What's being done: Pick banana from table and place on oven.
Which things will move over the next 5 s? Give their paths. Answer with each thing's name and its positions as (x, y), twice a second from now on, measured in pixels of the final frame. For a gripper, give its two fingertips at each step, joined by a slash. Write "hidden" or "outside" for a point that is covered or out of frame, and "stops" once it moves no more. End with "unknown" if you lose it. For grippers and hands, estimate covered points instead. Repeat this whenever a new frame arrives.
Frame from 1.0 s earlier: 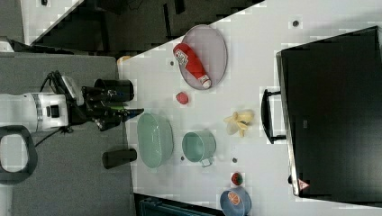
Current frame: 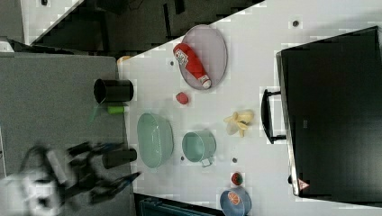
peeled yellow toy banana: (239, 122) (239, 122) (239, 122) (240, 121) (240, 120) (205, 116) (170, 113) (134, 109) (223, 109) (291, 109) (313, 109)
black robot gripper: (123, 145)/(141, 173) (179, 132)/(193, 156) (216, 123)/(228, 143) (225, 122)/(237, 136) (235, 121)/(247, 129) (199, 118)/(214, 128) (163, 116)/(181, 126) (127, 114)/(148, 124) (214, 114)/(234, 127) (281, 113)/(299, 128) (299, 113)/(316, 129)

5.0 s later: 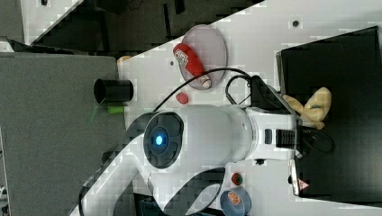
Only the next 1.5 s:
peeled yellow toy banana: (312, 109) (329, 111) (334, 112) (334, 112)
black robot gripper: (300, 113)/(316, 128) (287, 107)/(311, 140) (212, 109)/(238, 141) (157, 112)/(182, 140)

